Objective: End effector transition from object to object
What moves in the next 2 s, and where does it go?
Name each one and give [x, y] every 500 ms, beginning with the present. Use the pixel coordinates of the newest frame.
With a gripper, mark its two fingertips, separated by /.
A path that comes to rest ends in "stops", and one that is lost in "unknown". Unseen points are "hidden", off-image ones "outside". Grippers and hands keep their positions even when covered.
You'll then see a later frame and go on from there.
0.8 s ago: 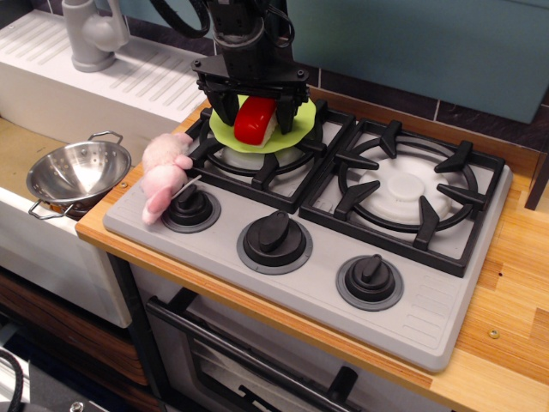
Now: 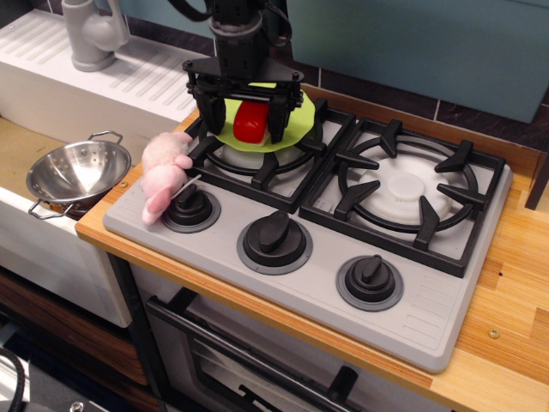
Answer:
black robot gripper: [215, 133]/[276, 142] [214, 69]/[279, 78] [187, 65]/[253, 76] [148, 119]/[211, 130] [130, 161]/[191, 172]

